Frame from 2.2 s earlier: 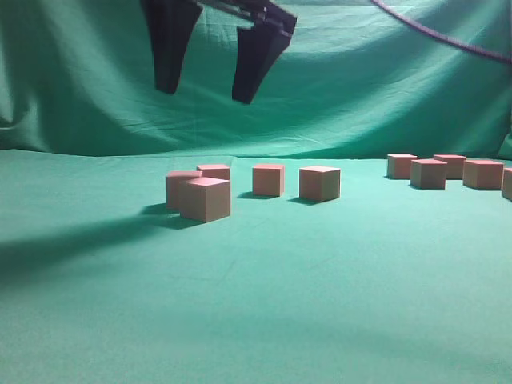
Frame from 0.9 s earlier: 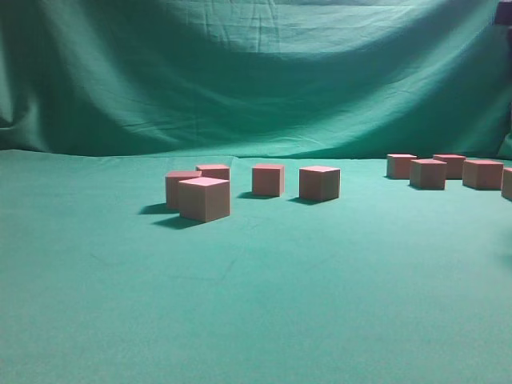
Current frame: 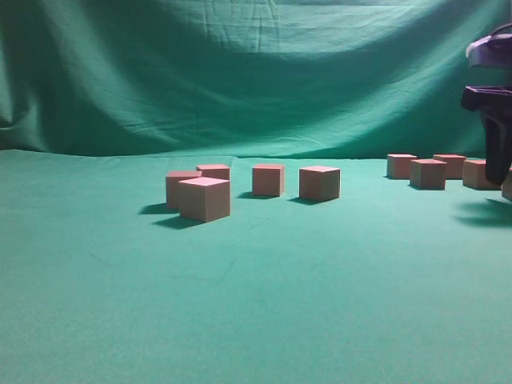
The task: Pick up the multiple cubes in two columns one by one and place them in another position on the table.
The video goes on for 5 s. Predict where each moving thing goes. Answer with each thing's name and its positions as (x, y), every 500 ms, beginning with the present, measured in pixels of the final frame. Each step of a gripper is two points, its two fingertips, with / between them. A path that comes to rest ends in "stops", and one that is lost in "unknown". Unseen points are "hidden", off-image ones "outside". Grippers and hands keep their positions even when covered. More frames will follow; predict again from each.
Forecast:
pink cube: (509, 184) (508, 174) (386, 112) (279, 146) (253, 177) (249, 191) (245, 206) stops
black robot gripper: (495, 183)/(510, 183) (502, 172)/(510, 170) (368, 118)/(406, 105) (261, 154)/(297, 138) (236, 184)/(269, 168) (231, 198)/(264, 181) (228, 212)/(260, 194) (218, 201)/(269, 192) outside outside (411, 127)/(470, 127)

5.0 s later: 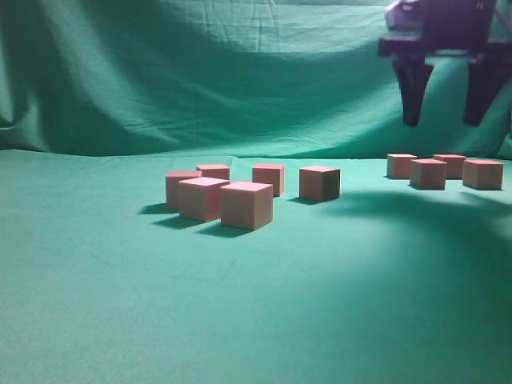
pink cube: (428, 174) (428, 174) (425, 154) (414, 76) (376, 43) (332, 85) (319, 159) (307, 208) (308, 213) stops
black robot gripper: (411, 125)/(472, 125) (405, 156)/(450, 155) (404, 150)/(438, 147) (390, 72)/(429, 65) (345, 38)/(397, 26) (299, 81)/(351, 72) (287, 152)/(336, 146) (277, 201)/(324, 194) (277, 204)/(328, 199) (266, 178)/(339, 182) (287, 102)/(352, 103)

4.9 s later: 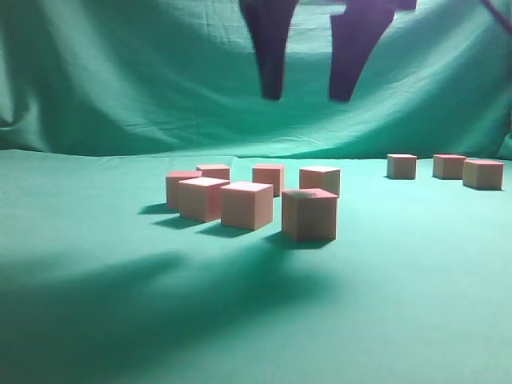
pink cube: (482, 174) (482, 174) (482, 174) (483, 174) (485, 174) (450, 82) (433, 51) (374, 121) (314, 186) (302, 221) (303, 238)
black robot gripper: (272, 98)/(340, 100) (366, 120)/(417, 121) (460, 141)/(494, 141) (466, 164)/(510, 163) (469, 182)/(504, 178) (430, 93)/(473, 85) (403, 64)/(462, 58) (345, 141)/(403, 123) (291, 208)/(339, 179) (280, 242)/(324, 211) (284, 219)/(332, 194)

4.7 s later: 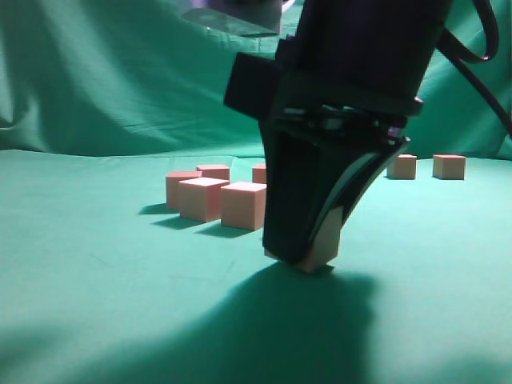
pink cube: (402, 166) (402, 166) (402, 166) (402, 166) (402, 166) (402, 166) (402, 166) (403, 166) (376, 132) (335, 77) (293, 23)
black robot gripper: (283, 259)/(326, 226) (285, 188)/(337, 168) (287, 117)/(347, 110) outside outside (399, 121)/(454, 115) (381, 155)/(434, 152) (384, 166)/(420, 163) outside outside outside

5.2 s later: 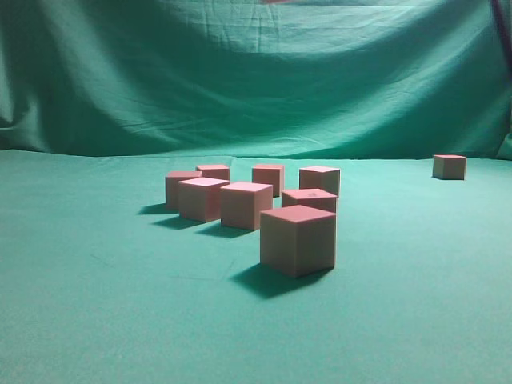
pink cube: (276, 1) (221, 109) (182, 198) (197, 230) (204, 242) stops
pink cube: (449, 166) (449, 166) (449, 166) (449, 166) (449, 166) (449, 166) (449, 166) (449, 166) (449, 166) (449, 166) (452, 93)
black robot gripper: outside outside (146, 208)/(195, 176) (163, 243)/(206, 207) (131, 175)/(199, 155) outside outside (442, 69)/(503, 72) (426, 133)/(482, 135) (431, 168)/(467, 164) (435, 100)/(468, 95)

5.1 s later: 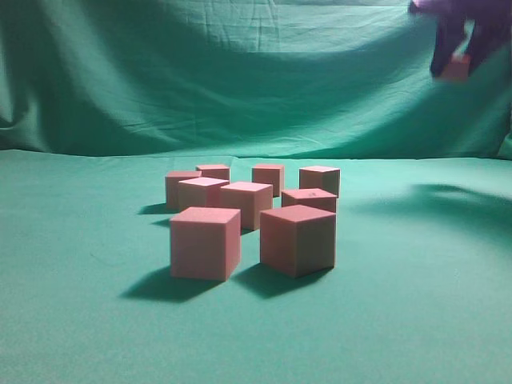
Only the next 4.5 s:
pink cube: (454, 69) hidden hidden (98, 140) (119, 195) (122, 209) (118, 219) (112, 221) (92, 229) (84, 234)
black robot gripper: (435, 75)/(470, 70) outside outside (62, 157)/(134, 152) (84, 214)/(149, 203) (87, 229)/(150, 217) (82, 237)/(146, 227) (77, 241)/(141, 229) (43, 210)/(146, 208) (38, 216)/(149, 211)

